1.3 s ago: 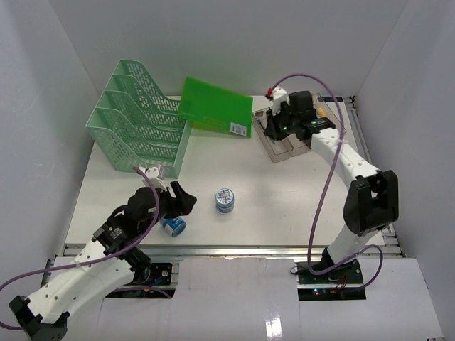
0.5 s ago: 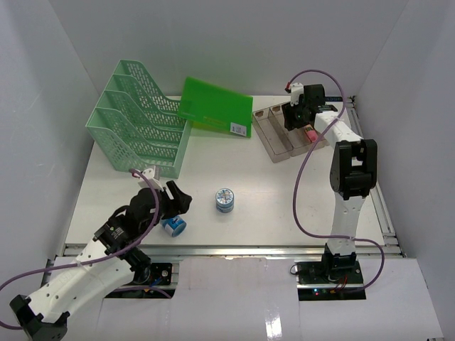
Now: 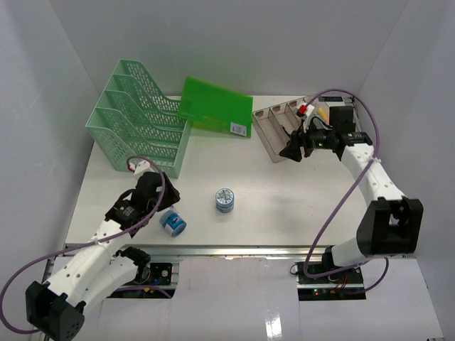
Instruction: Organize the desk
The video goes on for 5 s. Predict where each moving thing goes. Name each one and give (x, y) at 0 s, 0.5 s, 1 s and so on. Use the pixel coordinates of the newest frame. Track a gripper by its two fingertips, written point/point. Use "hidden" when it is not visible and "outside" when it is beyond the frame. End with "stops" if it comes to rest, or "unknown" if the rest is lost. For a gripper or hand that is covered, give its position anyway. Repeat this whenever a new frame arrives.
purple pen: (168, 201) (168, 201) (168, 201) (168, 201) (170, 191) (182, 186) (223, 179) (243, 176) (249, 174) (254, 167) (272, 140)
robot's left gripper: (164, 198)/(177, 192) (155, 194)/(162, 190) (157, 198)/(164, 193) (158, 192)/(162, 189) (162, 189)/(163, 188) (174, 170)/(175, 170) (222, 166)/(223, 165) (243, 163)/(243, 163) (247, 161)/(248, 160) (248, 159)/(249, 158) (238, 166)/(255, 156)
robot's right gripper: (280, 154)/(286, 145) (287, 169)/(292, 160) (287, 169)/(291, 161) (288, 170)/(292, 162) (289, 170)/(293, 161) (287, 173)/(290, 164) (252, 193)/(254, 186) (244, 175)/(251, 174) (245, 173)/(247, 173) (247, 172)/(248, 172) (258, 166)/(259, 166)

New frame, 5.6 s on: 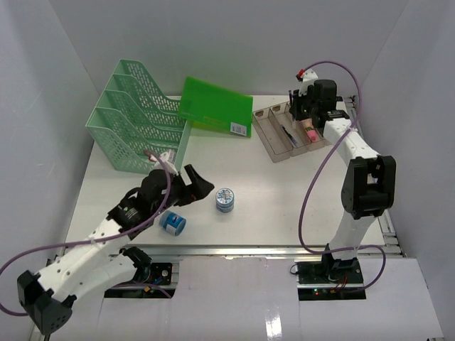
purple pen: (292, 110) (293, 119) (289, 131) stops
blue jar with patterned lid: (225, 200) (225, 200) (225, 200) (225, 200) (225, 200) (227, 196) (263, 110) (268, 110) (268, 124) stops
robot's left gripper: (194, 191)/(212, 185) (173, 205)/(194, 200) (171, 200)/(191, 199) (168, 198)/(187, 198) (167, 198)/(186, 198) (167, 198)/(186, 198) (167, 198)/(186, 198) (168, 198)/(187, 198) (169, 197)/(188, 197) (172, 211)/(191, 204) (163, 234)/(183, 218)
robot's right gripper: (290, 111)/(292, 110) (292, 118)/(296, 117) (273, 135)/(284, 122) (231, 216)/(235, 195) (220, 208)/(229, 189) (219, 204)/(227, 189) (255, 114)/(269, 104) (260, 115)/(274, 109) (258, 121)/(275, 114) (264, 139)/(275, 123) (274, 189)/(281, 169)

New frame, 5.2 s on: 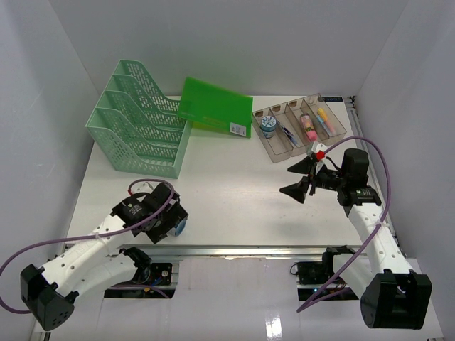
blue jar with white label: (173, 223) (173, 223) (171, 220) (207, 207) (250, 183) (274, 158) (278, 140) (275, 136) (276, 137) (277, 141) (277, 141)
robot's left gripper: (166, 234)/(185, 218) (166, 233)/(182, 218) (167, 228)/(181, 215) (206, 213)/(222, 207) (248, 185)/(264, 182) (270, 162)/(286, 159) (271, 144)/(286, 138) (270, 140)/(283, 133) (268, 141)/(285, 132) (257, 141)/(273, 135) (208, 143)/(225, 134)
robot's right gripper: (279, 188)/(286, 169) (281, 188)/(288, 169) (282, 188)/(289, 169) (284, 186)/(291, 168) (288, 183)/(296, 166) (292, 181)/(301, 164) (295, 178)/(306, 163) stops

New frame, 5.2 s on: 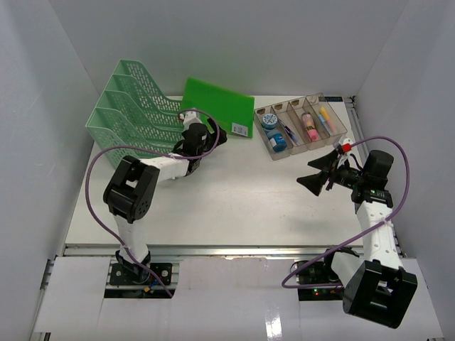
green plastic folder: (218, 107) (218, 107) (218, 104) (217, 101) (229, 125) (241, 148) (246, 162) (246, 168) (246, 170) (236, 154) (187, 136)
robot's left gripper: (207, 140)/(224, 132) (208, 131)/(223, 124) (214, 117)/(218, 115) (213, 107)/(215, 106) (203, 101)/(206, 102) (218, 157)/(219, 160) (220, 171)/(220, 174) (219, 175)/(219, 178) (219, 170)/(220, 177) (188, 143)/(204, 164) (143, 137)/(168, 156)
robot's right gripper: (297, 178)/(307, 163) (297, 178)/(307, 163) (297, 178)/(306, 163) (297, 178)/(306, 163) (294, 183)/(302, 166) (294, 178)/(298, 154) (278, 175)/(280, 150) (266, 166)/(266, 148) (264, 164)/(264, 164) (259, 156)/(259, 156) (207, 123)/(207, 123)

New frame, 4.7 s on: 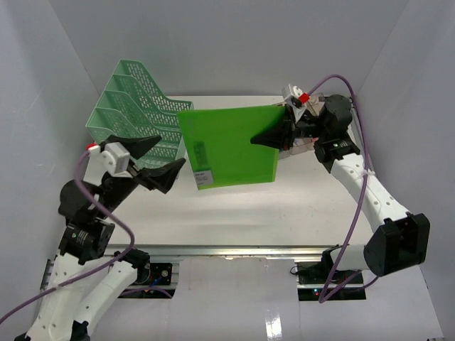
green plastic folder: (232, 146) (165, 131) (161, 113) (144, 116) (133, 121) (130, 121) (131, 137) stops
robot's left gripper: (162, 135)/(185, 156) (144, 141)/(169, 158) (136, 150)/(161, 167) (140, 156)/(163, 172) (139, 160)/(161, 175) (142, 165)/(163, 180) (143, 170)/(163, 186) (156, 174)/(174, 188) (176, 185)/(192, 198) (179, 187)/(195, 202) (176, 187)/(193, 202)
robot's right gripper: (250, 140)/(250, 140) (183, 122)/(183, 122) (174, 106)/(174, 105) (158, 114)/(158, 114) (146, 117)/(146, 116) (142, 115)/(142, 115) (147, 143)/(155, 125) (233, 129)/(245, 106) (281, 190)/(296, 173) (297, 187)/(317, 180) (307, 180)/(330, 177)

